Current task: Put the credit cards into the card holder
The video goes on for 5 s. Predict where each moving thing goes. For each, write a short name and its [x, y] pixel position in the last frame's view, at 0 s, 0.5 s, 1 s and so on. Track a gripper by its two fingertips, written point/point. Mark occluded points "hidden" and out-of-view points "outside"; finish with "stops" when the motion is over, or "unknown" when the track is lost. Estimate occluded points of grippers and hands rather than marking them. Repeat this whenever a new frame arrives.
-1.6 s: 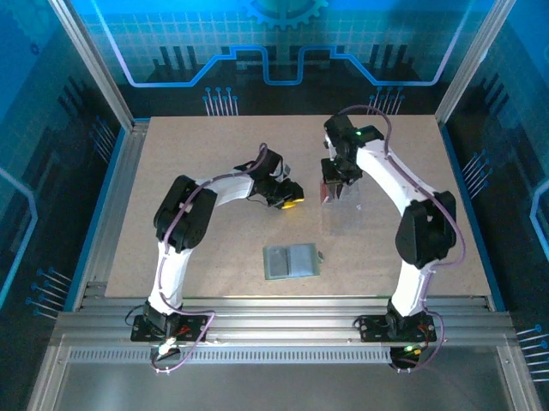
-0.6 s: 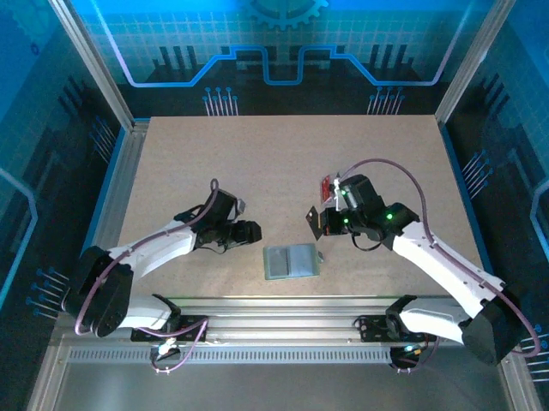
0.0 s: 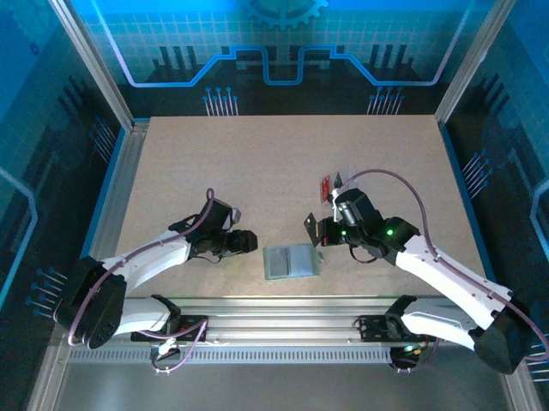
black credit card: [312, 229] [301, 234] [290, 239] [292, 247] [293, 249] [294, 254] [295, 260] [294, 262] [293, 258] [290, 258] [286, 260]
robot's left gripper: [237, 244]/[253, 241] [235, 247]/[252, 244] [245, 246]/[262, 245] [255, 249]/[271, 249] [255, 250]/[267, 251] stops
robot's right gripper: [321, 226]/[321, 227] [307, 230]/[307, 230] [299, 236]/[300, 236] [301, 245]/[301, 245] [302, 247]/[303, 247] [307, 252]/[308, 252] [306, 261]/[306, 261] [302, 259]/[302, 259] [304, 256]/[304, 256] [301, 256]/[302, 256] [298, 259]/[298, 259]

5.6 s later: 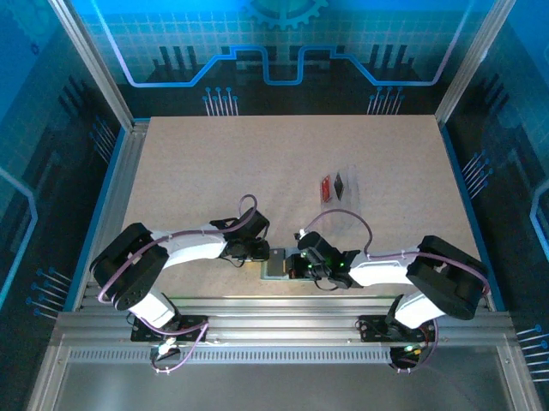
robot's left gripper: [254, 253]/[264, 253] [254, 252]/[264, 251] [255, 251]/[265, 250] [255, 251]/[266, 250] [256, 252]/[265, 251] [256, 252]/[265, 251] [243, 262]/[254, 259] [225, 262]/[239, 257] [253, 233]/[268, 229] [296, 202]/[308, 198] [304, 201]/[316, 197]
robot's right gripper: [287, 264]/[287, 264] [280, 261]/[288, 261] [297, 254]/[304, 253] [300, 259]/[308, 257] [297, 252]/[298, 252] [276, 250]/[284, 248] [261, 256]/[274, 254] [248, 241]/[262, 238] [312, 209]/[329, 208] [334, 190]/[351, 186] [336, 186]/[352, 181]

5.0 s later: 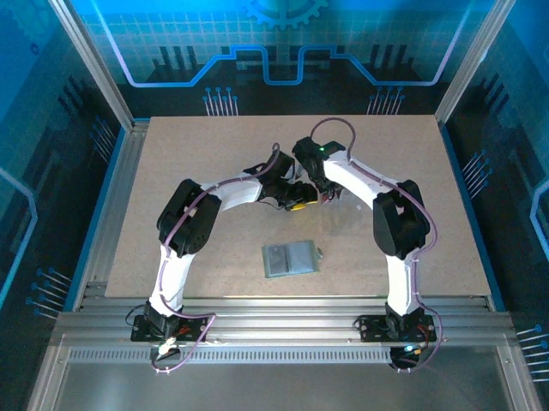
robot's right gripper: [336, 186]/[352, 181] [340, 185]/[352, 180] [343, 182]/[352, 179] [344, 178]/[353, 175] [341, 181]/[351, 177] [342, 184]/[351, 180] [345, 182]/[352, 179] [348, 180]/[351, 179] [341, 183]/[351, 179] [343, 185]/[352, 181] [347, 183]/[352, 181]

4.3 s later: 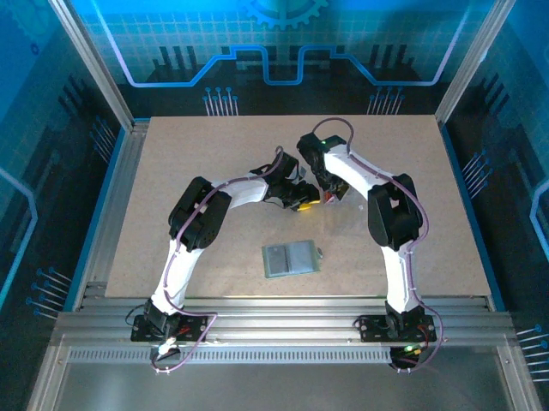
black credit card: [341, 188] [342, 188] [344, 188] [346, 188] [349, 188] [352, 188] [352, 189] [350, 188] [347, 189] [344, 192] [317, 197]
red credit card: [328, 189] [330, 189] [332, 188] [335, 189] [339, 189] [342, 189] [342, 189] [342, 189] [342, 189] hidden [343, 189]
clear plastic card stand: [345, 202] [347, 202] [349, 201] [351, 202] [354, 202] stops
robot's left gripper: [310, 201]/[318, 197] [311, 200]/[319, 196] [311, 201]/[319, 197] [311, 201]/[319, 197] [311, 201]/[319, 197] [311, 201]/[318, 198] [326, 183]/[327, 182] [329, 182]/[330, 182] [328, 183]/[329, 182] [328, 185]/[329, 184] [327, 187]/[328, 186]

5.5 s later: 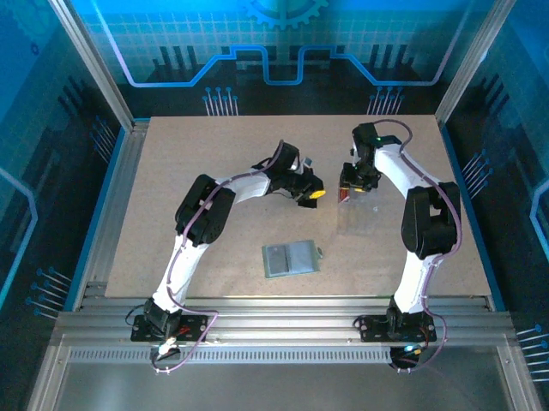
red credit card: [343, 189] [341, 189] [336, 189] [329, 187] [327, 189] [327, 191] [328, 192] [329, 192] [331, 191] [337, 187] [342, 183]
clear plastic card stand: [357, 203] [357, 203] [354, 200] [350, 197] [349, 198] [349, 199] [349, 201] [348, 202] stops
robot's left gripper: [324, 188]/[325, 187] [312, 197]/[313, 196] [300, 189]/[301, 188] [293, 189]/[294, 188] [301, 181]/[302, 180] [316, 179]/[316, 179] [323, 180]/[323, 180] [324, 184]/[324, 183] [324, 184]/[324, 184] [323, 183]/[323, 183] [324, 177]/[324, 176]
robot's right gripper: [347, 187]/[357, 189] [340, 190]/[349, 191] [335, 189]/[339, 189] [327, 180]/[334, 180] [324, 182]/[329, 183] [323, 186]/[329, 188] [325, 186]/[330, 187] [326, 185]/[330, 186] [333, 182]/[334, 183] [340, 179]/[340, 180] [348, 170]/[348, 170]

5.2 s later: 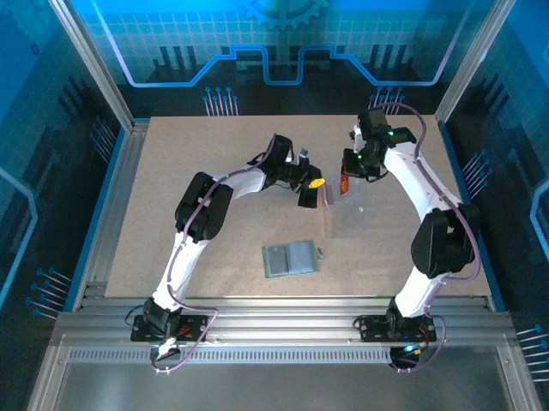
red credit card: [344, 182] [323, 203] [292, 236] [289, 240] [291, 239] [291, 239] [291, 239] [290, 244] [289, 252] [289, 258] [290, 259]
robot's left gripper: [324, 176]/[324, 175] [290, 180]/[291, 178] [259, 244]/[267, 241] [261, 252]/[267, 251] stops
robot's right gripper: [349, 173]/[349, 173] [320, 197]/[320, 197] [294, 230]/[294, 230] [293, 232]/[293, 232] [296, 231]/[296, 231] [295, 231]/[295, 231] [295, 231]/[296, 231] [293, 235]/[293, 235] [292, 249]/[292, 249] [294, 252]/[294, 252] [295, 255]/[295, 255]

